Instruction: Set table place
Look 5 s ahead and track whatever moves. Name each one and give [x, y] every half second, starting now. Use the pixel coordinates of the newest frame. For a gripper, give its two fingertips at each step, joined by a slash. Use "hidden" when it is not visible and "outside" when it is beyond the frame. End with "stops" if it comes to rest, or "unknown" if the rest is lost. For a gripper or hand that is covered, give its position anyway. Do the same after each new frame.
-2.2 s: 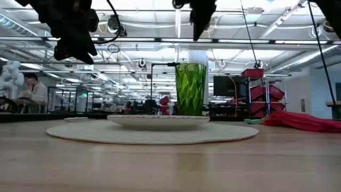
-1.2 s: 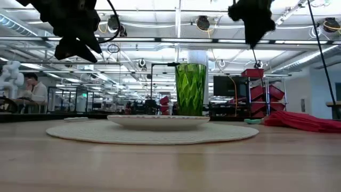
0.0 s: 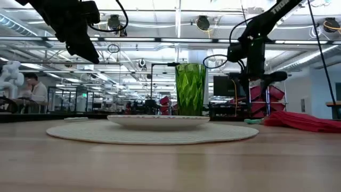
spoon with teal handle: [253, 122] [253, 122] [253, 122] [253, 122] [252, 117] [249, 106] [247, 95] [245, 59] [247, 45] [250, 67] [246, 104]
right gripper: [247, 95]/[262, 95] [248, 97]/[263, 97] [249, 98]/[264, 98] [249, 104]/[265, 104] [247, 109]/[262, 109] [245, 102]/[255, 102] [242, 95]/[247, 95] [238, 58]/[241, 58] [235, 43]/[239, 44] [238, 68]/[242, 68] [235, 104]/[242, 104]

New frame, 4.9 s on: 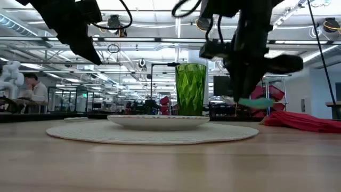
spoon with teal handle: [247, 102] [239, 115] [238, 118] [237, 122] [237, 124] stops
left gripper: [99, 65]/[101, 62] [98, 64]/[100, 62] [98, 64]/[100, 62] [98, 64]/[100, 62] [98, 64]/[100, 62] [96, 65]/[98, 63] [98, 60]/[100, 58] [95, 50]/[100, 47] [88, 80]/[96, 79] [83, 94]/[93, 94] [79, 108]/[89, 109]
right gripper: [236, 102]/[243, 101] [230, 115]/[238, 115] [230, 116]/[239, 116] [231, 118]/[240, 118] [230, 117]/[240, 118] [223, 96]/[230, 96] [199, 33]/[202, 33] [182, 12]/[185, 14] [203, 17]/[206, 18] [209, 15]/[212, 16] [215, 13]/[219, 14]

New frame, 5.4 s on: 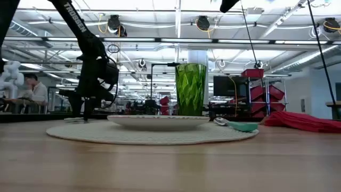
knife with teal and white patterned handle: [80, 119] [83, 113] [94, 87] [98, 80] [76, 77] [40, 82] [14, 118] [17, 128] stops
left gripper: [76, 119]/[86, 121] [86, 113]/[90, 114] [96, 88]/[99, 89] [96, 81]/[99, 82] [79, 78]/[82, 79] [45, 84]/[48, 85] [3, 121]/[5, 123] [15, 125]/[18, 126] [16, 89]/[20, 90] [22, 125]/[19, 129] [14, 132]/[12, 135]
right gripper: [221, 11]/[224, 13] [221, 13]/[224, 14] [222, 11]/[225, 13] [212, 8]/[216, 10] outside outside outside outside outside outside outside

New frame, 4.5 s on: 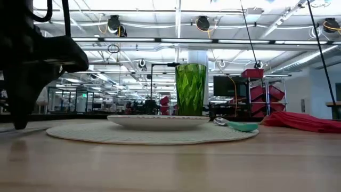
knife with teal and white patterned handle: [16, 130] [16, 130] [58, 83] [100, 36] [139, 48] [210, 78] [258, 124] [271, 144] stops
left gripper: [22, 125]/[19, 129] [14, 132]/[12, 135] [49, 77]/[50, 79] [85, 22]/[89, 22] [169, 73]/[177, 69] [220, 81]/[236, 80] [242, 92]/[261, 81] [211, 64]/[229, 46] [129, 38]/[136, 31] [99, 38]/[101, 36] [101, 50]/[104, 48]
right gripper: outside outside outside [217, 3]/[220, 5] [219, 7]/[223, 9] [219, 9]/[223, 10] [219, 9]/[223, 11] [221, 11]/[225, 12] [232, 18]/[236, 20] [267, 35]/[273, 35] [244, 92]/[274, 91]

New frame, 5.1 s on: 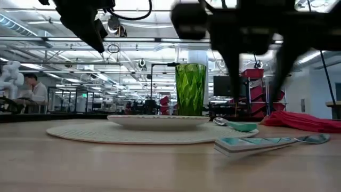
knife with teal and white patterned handle: [271, 144] [271, 144] [265, 143] [280, 145] [274, 88] [248, 8] hidden hidden hidden hidden hidden
left gripper: [101, 53]/[104, 51] [94, 54]/[97, 52] [95, 54]/[98, 52] [95, 53]/[99, 51] [96, 53]/[99, 51] [97, 52]/[100, 50] outside outside outside outside outside
right gripper: [236, 105]/[272, 104] [272, 140]/[315, 142] [254, 137]/[291, 144] [260, 141]/[282, 145] [265, 82]/[275, 83] [261, 0]/[269, 0] outside outside outside outside outside

